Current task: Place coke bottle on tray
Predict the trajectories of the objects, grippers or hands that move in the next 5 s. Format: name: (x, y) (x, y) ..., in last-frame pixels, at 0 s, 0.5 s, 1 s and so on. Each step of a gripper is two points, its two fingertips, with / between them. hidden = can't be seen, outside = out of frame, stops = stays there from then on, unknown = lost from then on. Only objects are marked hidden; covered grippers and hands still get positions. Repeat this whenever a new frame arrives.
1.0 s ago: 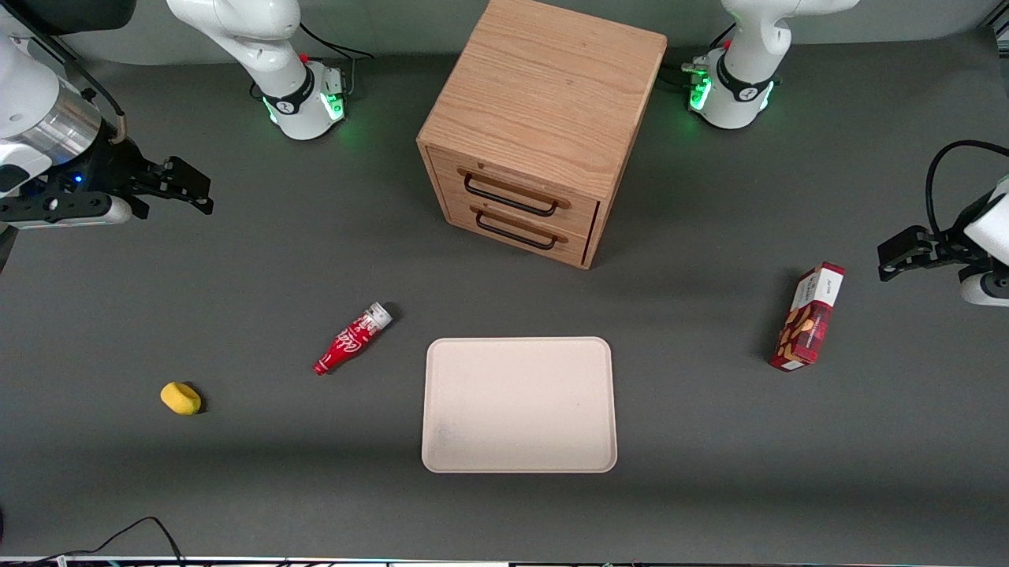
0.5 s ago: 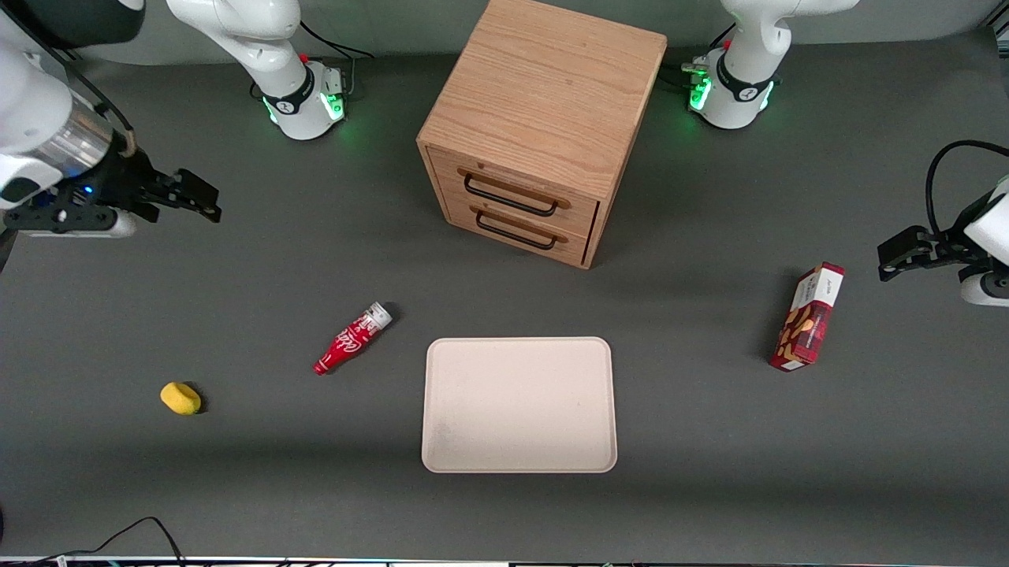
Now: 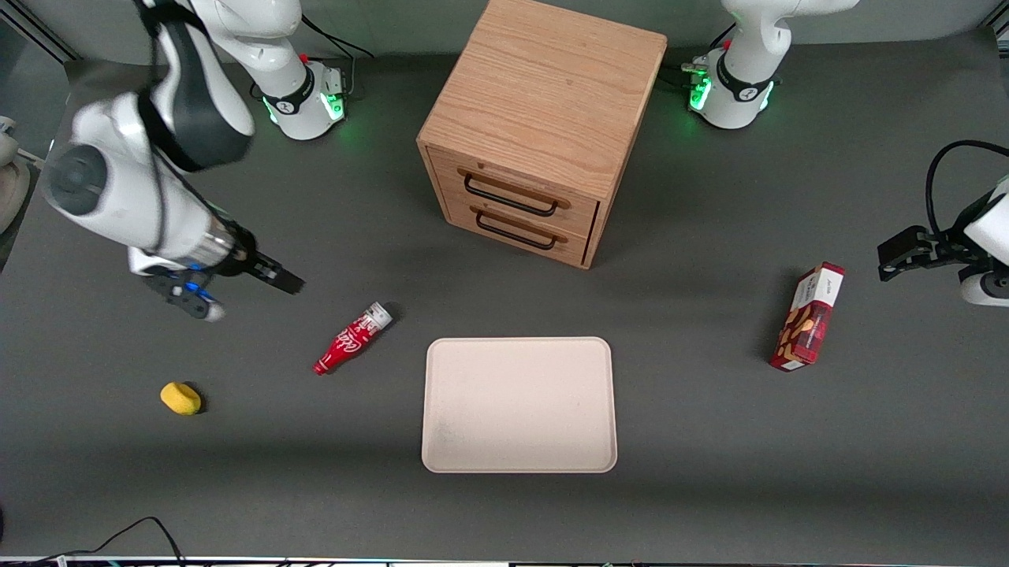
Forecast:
red coke bottle: (353, 337) (353, 337) (353, 337) (353, 337) (353, 337) (353, 338) (353, 357) (385, 388) (428, 394) (446, 389) (448, 394)
gripper: (260, 262)/(298, 285) (322, 273)/(347, 306) (335, 293)/(359, 324) (336, 312)/(360, 343) (344, 321)/(367, 351) (352, 329)/(365, 347) (347, 347)/(364, 365) (374, 383)/(401, 385) (427, 385)/(451, 385) (437, 386)/(460, 386) (438, 390)/(461, 390)

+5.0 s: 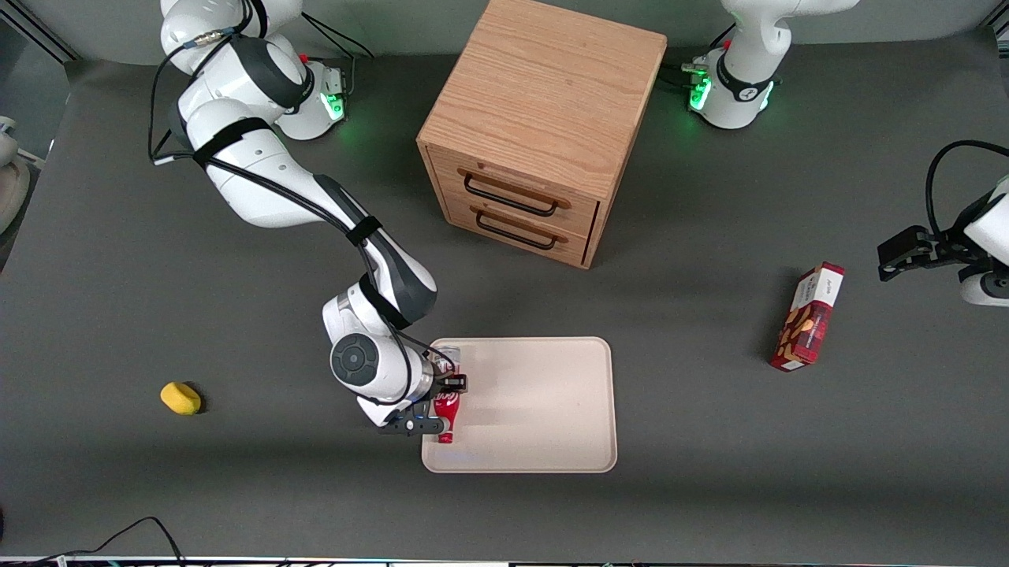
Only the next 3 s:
red coke bottle: (448, 394) (448, 395) (453, 395) (458, 395) (470, 395) (487, 394) (503, 394)
gripper: (438, 390)/(461, 389) (427, 393)/(463, 391) (425, 393)/(466, 391) (427, 396)/(468, 394) (382, 391)/(429, 389) (221, 350)/(271, 353) (165, 264)/(220, 267)

